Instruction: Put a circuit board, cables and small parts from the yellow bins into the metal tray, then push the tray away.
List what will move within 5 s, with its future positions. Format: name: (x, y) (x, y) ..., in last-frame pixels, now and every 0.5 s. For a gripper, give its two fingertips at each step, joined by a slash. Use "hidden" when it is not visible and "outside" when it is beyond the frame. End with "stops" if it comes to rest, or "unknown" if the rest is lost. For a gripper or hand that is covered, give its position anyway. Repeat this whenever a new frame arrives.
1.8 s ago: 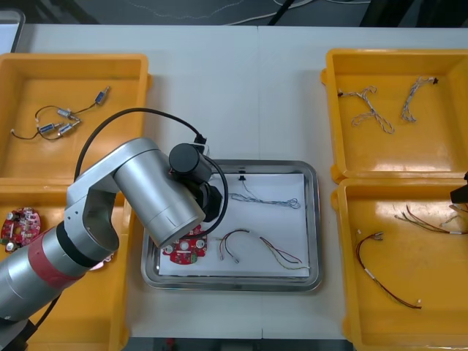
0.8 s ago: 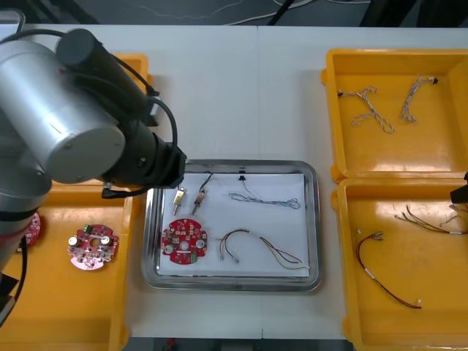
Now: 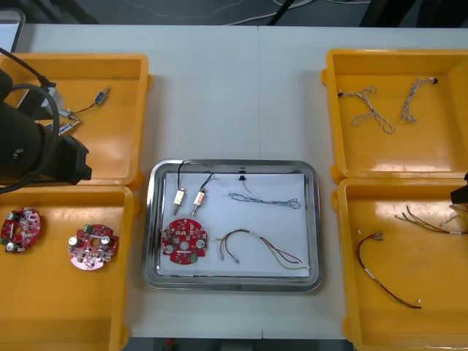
robot's left gripper: (88, 176)/(59, 178) (49, 183)/(18, 182) (43, 184)/(13, 183) stops
robot's right gripper: (452, 200)/outside (447, 200)/outside (403, 216)/(426, 206) (352, 237)/(370, 219) (300, 245)/(313, 222) (265, 256)/(274, 231) (258, 270)/(263, 243) (245, 280)/(248, 254) (232, 287)/(234, 261) stops

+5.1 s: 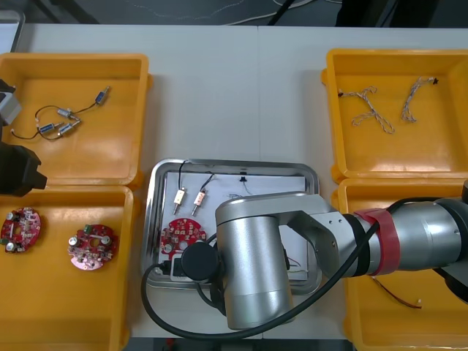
metal tray with white paper: (232, 226) (232, 226) (232, 226) (231, 225) (231, 223) (229, 206) (229, 184) (234, 163) (235, 143) (236, 127) (237, 110)
red circuit board: (184, 241) (184, 241) (184, 240) (184, 240) (183, 238) (181, 223) (183, 202) (189, 179) (191, 159) (193, 143) (195, 128)
small solenoid with black lead: (179, 194) (179, 194) (179, 194) (179, 193) (179, 191) (177, 177) (178, 158) (185, 136) (188, 117) (189, 103) (190, 89)
small solenoid with black lead: (201, 195) (201, 195) (201, 195) (201, 194) (201, 192) (199, 178) (200, 159) (206, 138) (208, 119) (208, 105) (208, 91)
gray twisted cable: (263, 200) (263, 200) (263, 200) (263, 199) (262, 197) (260, 181) (258, 161) (263, 142) (264, 124) (263, 108) (262, 92)
multicolored wire harness: (260, 249) (260, 249) (260, 249) (260, 248) (259, 246) (258, 230) (258, 208) (261, 187) (263, 166) (263, 149) (264, 132)
robot's right gripper: (232, 289)/(233, 261) (236, 294)/(237, 267) (240, 298)/(241, 271) (234, 296)/(235, 276) (234, 291)/(234, 283) (232, 272)/(232, 264) (235, 246)/(235, 239) (236, 221)/(236, 214) (237, 198)/(237, 192) (240, 176)/(240, 170) (243, 158)/(243, 153)

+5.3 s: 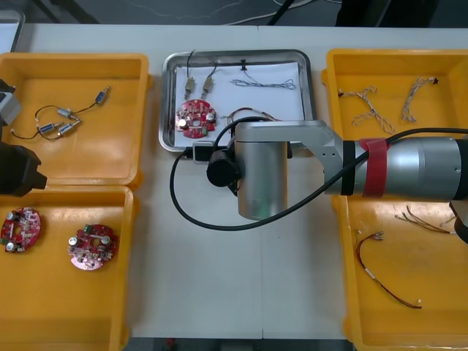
metal tray with white paper: (238, 100) (238, 88) (234, 76) (236, 73) stops
red circuit board: (196, 118) (197, 106) (193, 94) (195, 91) stops
small solenoid with black lead: (190, 81) (192, 70) (186, 59) (189, 56) stops
small solenoid with black lead: (208, 82) (210, 71) (205, 60) (207, 56) stops
gray twisted cable: (262, 82) (263, 71) (257, 59) (259, 56) stops
multicolored wire harness: (264, 122) (265, 110) (260, 97) (262, 93) stops
robot's right gripper: (243, 149)/(243, 144) (242, 136)/(242, 131) (239, 121)/(239, 116) (242, 116)/(242, 111) (241, 124)/(241, 103) (237, 133)/(235, 111) (236, 155)/(238, 130) (267, 152)/(279, 128) (320, 155)/(341, 137) (373, 153)/(400, 146) (416, 169)/(446, 170)

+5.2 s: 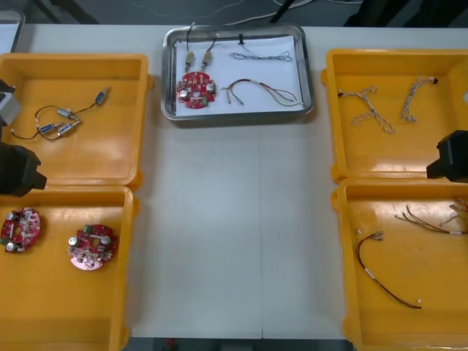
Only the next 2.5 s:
robot's right gripper: (430, 176)/(461, 179) (451, 191)/outside (440, 205)/outside (433, 212)/(462, 214) (436, 217)/(465, 218) (436, 217)/(464, 218)

